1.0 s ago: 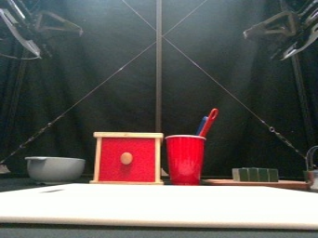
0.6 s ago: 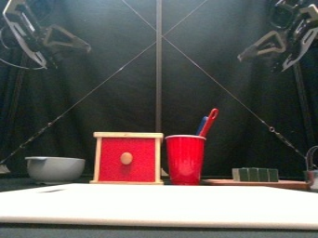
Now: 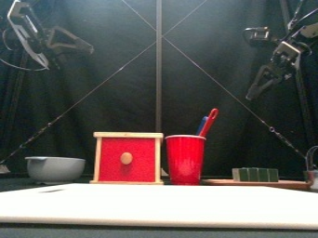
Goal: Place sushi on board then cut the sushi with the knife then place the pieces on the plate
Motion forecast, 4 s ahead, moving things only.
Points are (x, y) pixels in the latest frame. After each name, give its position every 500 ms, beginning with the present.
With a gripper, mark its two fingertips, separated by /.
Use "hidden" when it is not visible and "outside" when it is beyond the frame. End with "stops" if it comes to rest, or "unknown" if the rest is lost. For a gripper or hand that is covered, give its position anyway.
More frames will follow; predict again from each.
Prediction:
green sushi roll: (255, 175) (255, 175) (255, 175) (255, 175) (255, 175) (255, 175) (255, 171) (257, 152) (258, 132)
left gripper: (92, 52)/(93, 50) (92, 53)/(93, 51) (91, 56)/(92, 54) (90, 58)/(92, 56) (89, 59)/(91, 57) stops
right gripper: (249, 99)/(247, 97) (249, 121)/(246, 119) (251, 145)/(245, 144) (256, 162)/(247, 160) (262, 176)/(249, 172) (263, 181)/(253, 177) (263, 175)/(257, 174) (264, 155)/(259, 154) (263, 134)/(260, 135)

